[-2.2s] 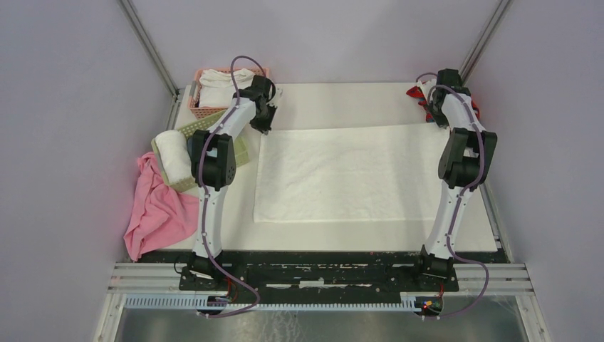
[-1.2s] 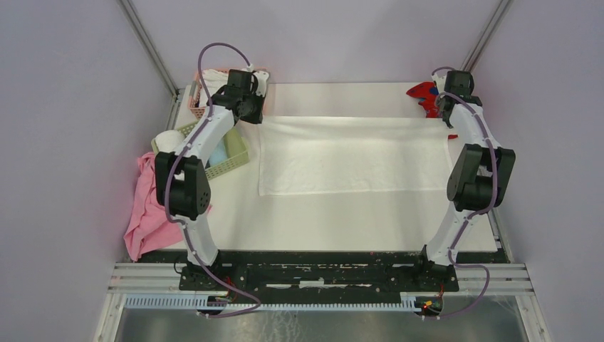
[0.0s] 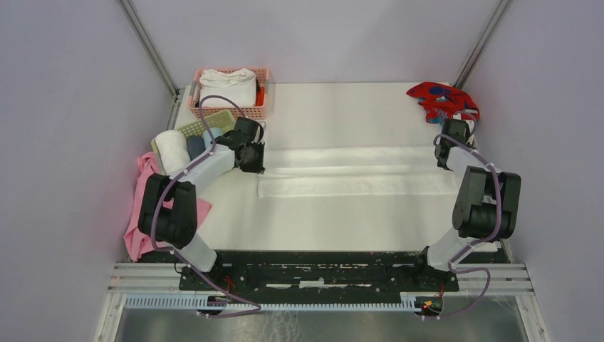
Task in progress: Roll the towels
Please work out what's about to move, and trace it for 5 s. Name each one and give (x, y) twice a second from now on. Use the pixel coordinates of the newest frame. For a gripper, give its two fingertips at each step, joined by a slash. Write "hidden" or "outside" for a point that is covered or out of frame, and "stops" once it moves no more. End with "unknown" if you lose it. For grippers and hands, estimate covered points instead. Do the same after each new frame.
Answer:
white towel: (357, 172) (357, 174) (352, 177) (352, 177) (352, 177) (352, 177) (354, 184) (355, 187) (353, 183) (351, 180) (352, 178)
robot's left gripper: (259, 171)/(260, 171) (258, 174)/(259, 174) (247, 190)/(257, 190) (246, 177)/(264, 175) (265, 181)/(283, 179) (265, 182)/(283, 179) (264, 184)/(282, 180) (263, 186)/(280, 181) (255, 199)/(272, 193) (251, 196)/(268, 188) (250, 183)/(267, 175)
robot's right gripper: (466, 170)/(466, 170) (469, 170)/(469, 170) (472, 173)/(485, 178) (448, 158)/(464, 169) (403, 156)/(418, 162) (402, 172)/(418, 176) (436, 202)/(452, 213) (431, 187)/(443, 199) (398, 174)/(411, 183) (401, 168)/(413, 179) (421, 161)/(437, 169)

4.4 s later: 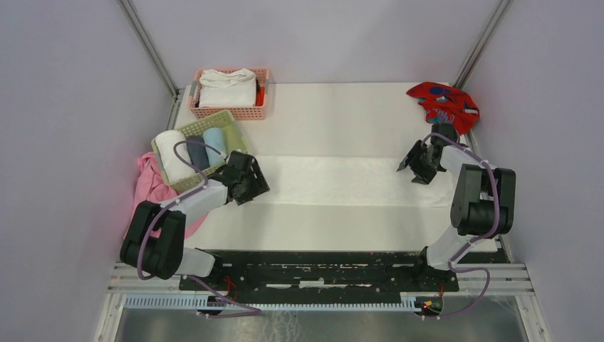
white towel: (351, 180) (352, 178) (353, 177) (353, 177) (353, 177) (356, 177) (362, 178) (368, 179) (385, 177) (366, 177) (350, 176)
robot's left gripper: (251, 197)/(267, 189) (250, 185)/(267, 177) (250, 182)/(268, 176) (246, 186)/(264, 180) (243, 177)/(262, 174) (241, 178)/(260, 175) (240, 175)/(259, 172) (241, 174)/(260, 172) (254, 178)/(272, 175) (269, 178)/(285, 173) (290, 185)/(300, 181)
robot's right gripper: (400, 170)/(413, 180) (419, 162)/(436, 170) (441, 174)/(456, 185) (445, 181)/(458, 193) (446, 172)/(459, 180) (442, 175)/(454, 181) (443, 181)/(450, 183) (464, 180)/(464, 180) (481, 166)/(481, 166) (396, 150)/(396, 150) (343, 158)/(343, 158)

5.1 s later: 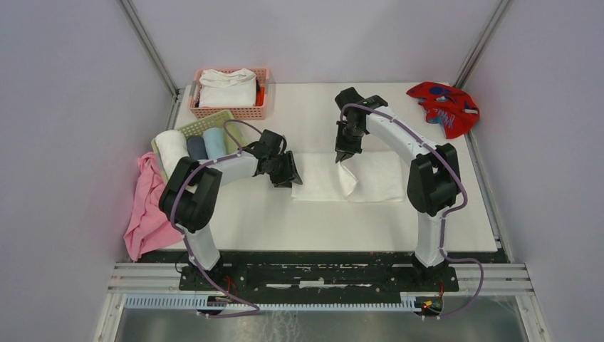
white towel: (348, 177) (346, 176) (344, 176) (345, 176) (345, 176) (345, 177) (349, 177) (345, 178) (333, 181) stops
robot's left gripper: (293, 185)/(301, 182) (298, 186)/(302, 185) (297, 186)/(302, 185) (288, 187)/(299, 183) (274, 187)/(288, 183) (300, 186)/(309, 183) (300, 171)/(311, 167) (306, 167)/(314, 163) (308, 142)/(320, 138) (283, 148)/(302, 144) (290, 183)/(304, 178)
robot's right gripper: (338, 160)/(338, 160) (324, 153)/(324, 153) (310, 162)/(310, 162) (301, 160)/(312, 163) (350, 160)/(362, 166) (376, 182)/(383, 191) (387, 150)/(392, 159) (382, 151)/(386, 160) (370, 175)/(377, 183) (367, 170)/(381, 175) (365, 187)/(379, 191)

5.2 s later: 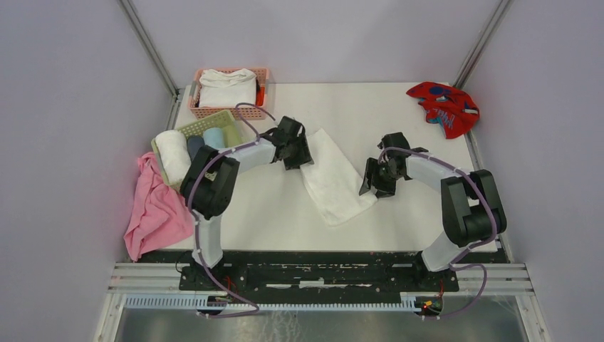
white towel: (335, 178) (331, 164) (331, 164) (330, 162) (324, 162) (322, 162) (324, 162) (325, 164) (326, 165) (322, 169) (317, 170)
robot's left gripper: (300, 166)/(312, 162) (296, 135)/(311, 131) (319, 185)/(331, 184) (302, 192)/(313, 187) (269, 171)/(291, 163) (255, 183)/(275, 171) (260, 198)/(277, 183) (281, 207)/(296, 191) (293, 202)/(301, 192) (279, 193)/(280, 191) (261, 196)/(272, 186)
robot's right gripper: (360, 193)/(373, 196) (347, 183)/(359, 188) (343, 185)/(351, 189) (335, 192)/(343, 196) (320, 192)/(331, 186) (319, 209)/(327, 198) (322, 204)/(323, 202) (318, 206)/(318, 206) stops

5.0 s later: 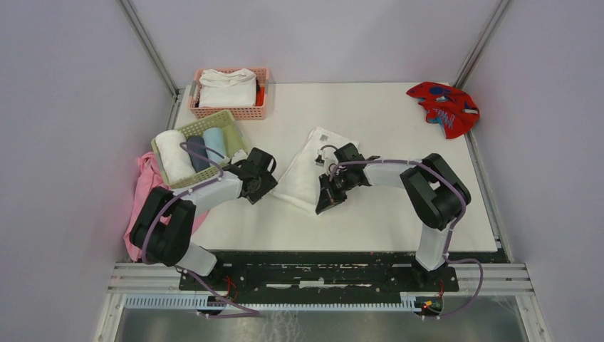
white towel: (316, 170) (316, 168) (317, 167) (319, 166) (322, 163) (322, 162) (322, 162) (324, 162) (322, 164) (307, 181) (313, 179)
robot's left gripper: (259, 196)/(272, 185) (252, 206)/(268, 193) (275, 199)/(286, 190) (282, 194)/(288, 187) (284, 192)/(289, 185) (284, 192)/(289, 185) (283, 191)/(288, 185) (281, 189)/(285, 184) (277, 192)/(283, 186) (258, 200)/(272, 186) (266, 203)/(279, 188)
robot's right gripper: (317, 211)/(317, 211) (319, 209)/(319, 209) (318, 207)/(318, 207) (320, 204)/(322, 205) (312, 201)/(316, 197) (310, 202)/(314, 196) (314, 202)/(319, 196) (315, 202)/(319, 196) (312, 205)/(312, 205) (309, 212)/(309, 212) (314, 212)/(314, 212)

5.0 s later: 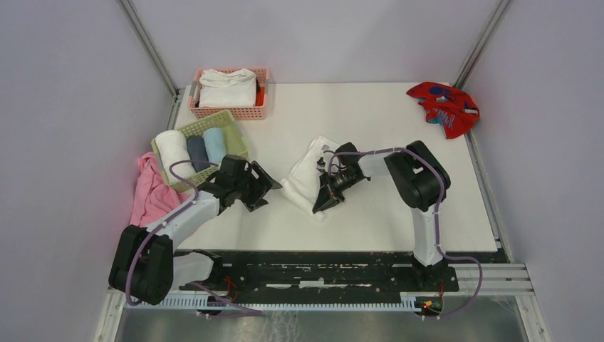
white towel: (313, 179) (313, 179) (313, 179) (313, 179) (313, 179) (315, 177) (320, 174) (324, 172) stops
robot's left gripper: (268, 201)/(281, 186) (277, 195)/(289, 184) (275, 197)/(284, 189) (257, 204)/(272, 191) (270, 210)/(283, 197) (283, 202)/(291, 193) (284, 198)/(290, 191) (284, 198)/(291, 190) (286, 197)/(292, 189) stops
robot's right gripper: (314, 212)/(314, 212) (315, 212)/(315, 212) (315, 212)/(315, 212) (315, 212)/(315, 212) (315, 212)/(315, 212) (316, 212)/(316, 212) (319, 205)/(326, 202) (305, 209)/(310, 201) (312, 212)/(317, 203) (315, 209)/(321, 200) (318, 207)/(324, 198)

